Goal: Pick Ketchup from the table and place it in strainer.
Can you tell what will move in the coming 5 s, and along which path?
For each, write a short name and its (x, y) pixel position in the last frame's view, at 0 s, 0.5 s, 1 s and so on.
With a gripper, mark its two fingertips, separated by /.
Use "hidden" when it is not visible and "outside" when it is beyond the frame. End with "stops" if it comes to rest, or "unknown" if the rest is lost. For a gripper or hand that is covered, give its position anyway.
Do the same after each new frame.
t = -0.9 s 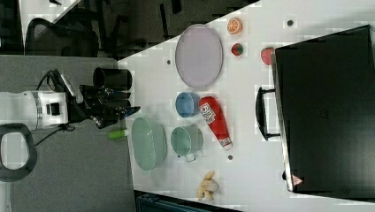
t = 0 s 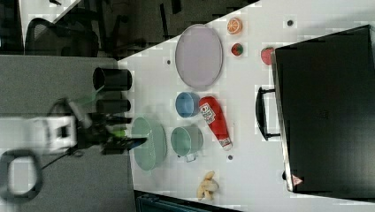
red ketchup bottle: (215, 121) (215, 121) (215, 121) (210, 121) (198, 119) (186, 117) (164, 122) (132, 131) (122, 142) (126, 146) (137, 145)
robot gripper: (147, 139)/(131, 120) (171, 126)/(159, 115) (195, 113)/(187, 110) (205, 112)/(198, 110) (200, 114)/(193, 112) (196, 116)/(188, 114) (177, 122)/(168, 121) (146, 133)/(137, 132) (134, 144)/(127, 143) (133, 147)/(125, 145) (135, 142)/(125, 137)

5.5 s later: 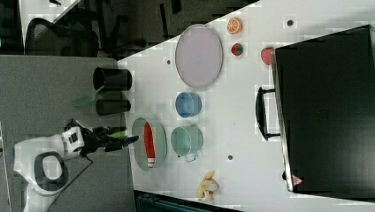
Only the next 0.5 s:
robot gripper: (138, 138)/(126, 129) (147, 140)/(134, 118)

